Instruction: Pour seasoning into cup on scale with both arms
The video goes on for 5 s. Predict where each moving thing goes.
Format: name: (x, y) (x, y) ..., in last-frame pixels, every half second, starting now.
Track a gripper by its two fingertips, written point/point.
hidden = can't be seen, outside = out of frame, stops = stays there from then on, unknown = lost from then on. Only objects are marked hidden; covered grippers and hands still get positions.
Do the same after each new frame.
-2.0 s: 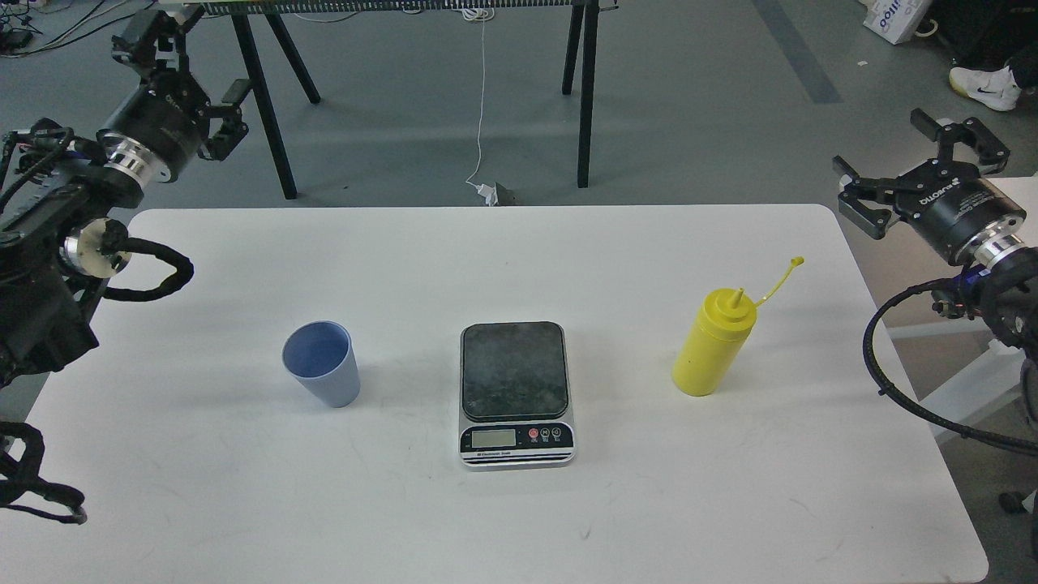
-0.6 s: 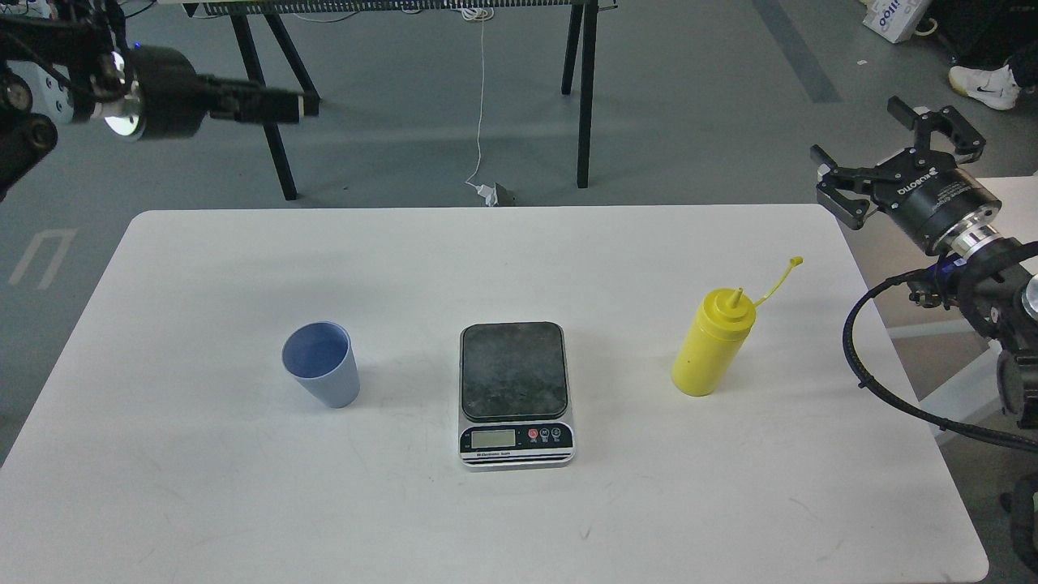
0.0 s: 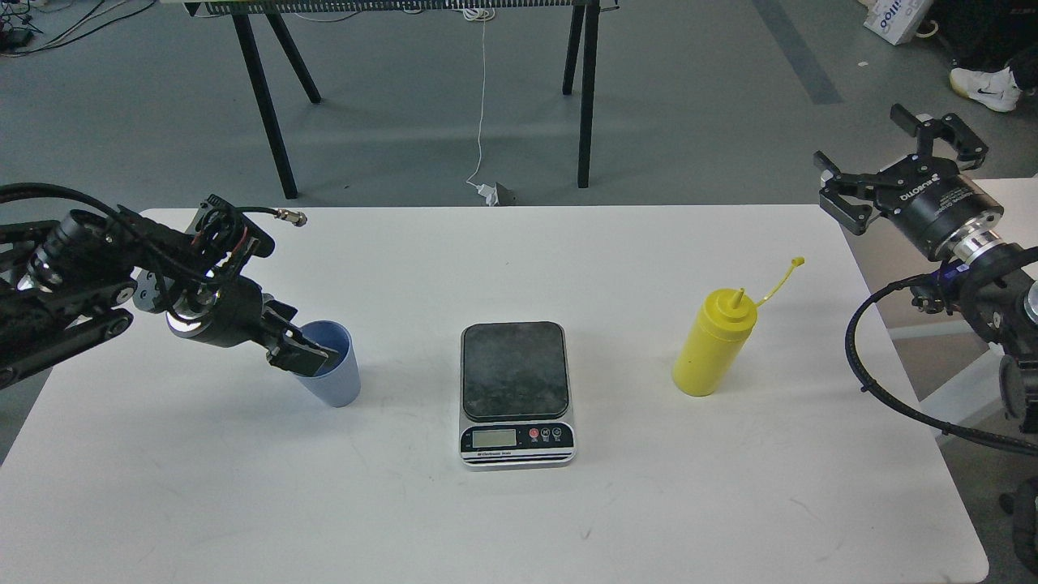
blue plastic cup: (323, 363) (323, 363) (330, 360) (341, 345) (382, 302) (489, 310) (510, 341) (521, 344) (522, 337) stops
robot's left gripper: (336, 363)/(298, 321) (342, 354)/(303, 315) (345, 369)/(319, 344) (330, 344)/(330, 344) (370, 258)/(370, 258) (495, 288)/(495, 288) (500, 328)/(499, 327) (508, 341)/(490, 326) (513, 297)/(474, 274) (372, 18)/(353, 66) (338, 39)/(339, 98)
robot's right gripper: (896, 108)/(823, 150) (902, 111)/(829, 153) (906, 118)/(833, 159) (907, 125)/(835, 165) (906, 126)/(834, 167) (915, 125)/(842, 166) (921, 126)/(848, 166) (930, 126)/(856, 166) (923, 132)/(850, 173) outside/(957, 104) (892, 338)/(831, 360)

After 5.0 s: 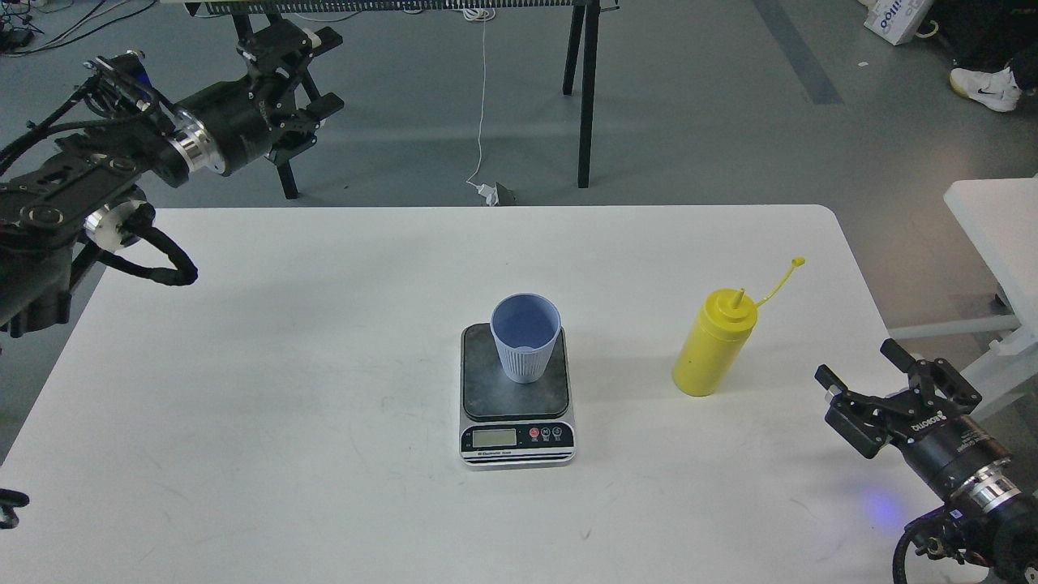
yellow squeeze bottle: (715, 341) (715, 341) (715, 341) (715, 340) (716, 338) (703, 322) (633, 251) (562, 179) (537, 178) (541, 198) (591, 173)
robot's left gripper: (338, 40)/(339, 98) (339, 48)/(340, 106) (338, 59)/(339, 116) (341, 61)/(342, 118) (340, 75)/(341, 131) (341, 82)/(342, 138) (342, 88)/(343, 143) (319, 80)/(328, 138) (311, 95)/(323, 152) (303, 111)/(316, 167) (306, 114)/(318, 170)
robot's right gripper: (890, 340)/(829, 362) (822, 353)/(766, 378) (779, 357)/(727, 383) (752, 347)/(703, 378) (731, 342)/(685, 376) (699, 343)/(698, 343) (714, 223)/(714, 223) (595, 134)/(596, 135) (542, 139)/(542, 139) (541, 159)/(542, 159) (526, 172)/(527, 172)

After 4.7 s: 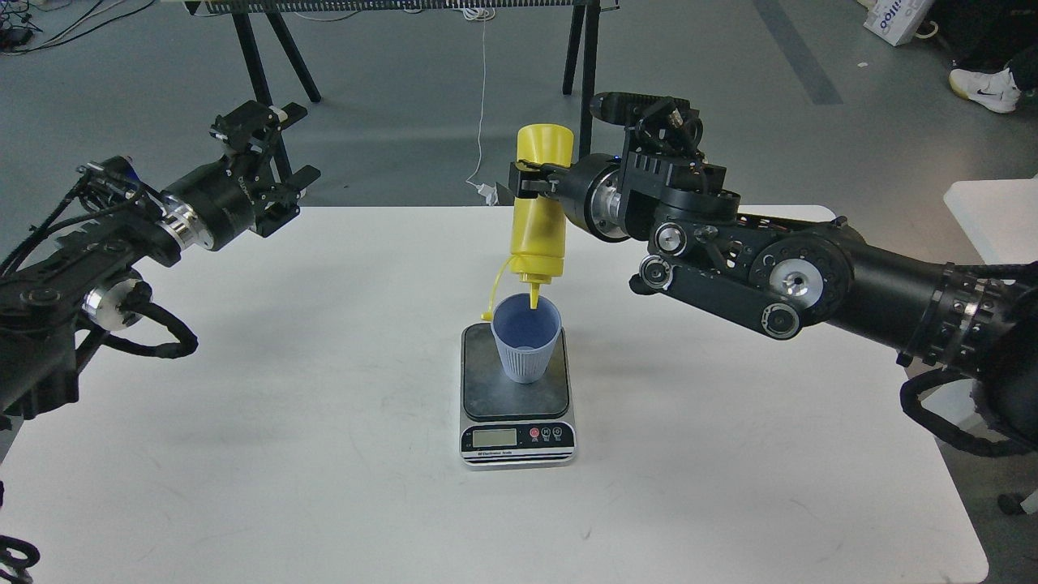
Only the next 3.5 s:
yellow squeeze bottle: (540, 206) (627, 150) (714, 94) (774, 132) (732, 273) (707, 341) (711, 351) (704, 346)
robot's left gripper: (304, 113)/(316, 169) (299, 117)/(311, 173) (245, 141)/(256, 197) (249, 133)/(262, 189) (265, 136)/(277, 191) (267, 137)/(278, 193) stops
robot's right gripper: (539, 166)/(539, 166) (521, 168)/(522, 168) outside (764, 159)/(764, 160) (705, 332)/(704, 333) (727, 325)/(680, 364) (750, 341)/(700, 384) (889, 332)/(828, 383)

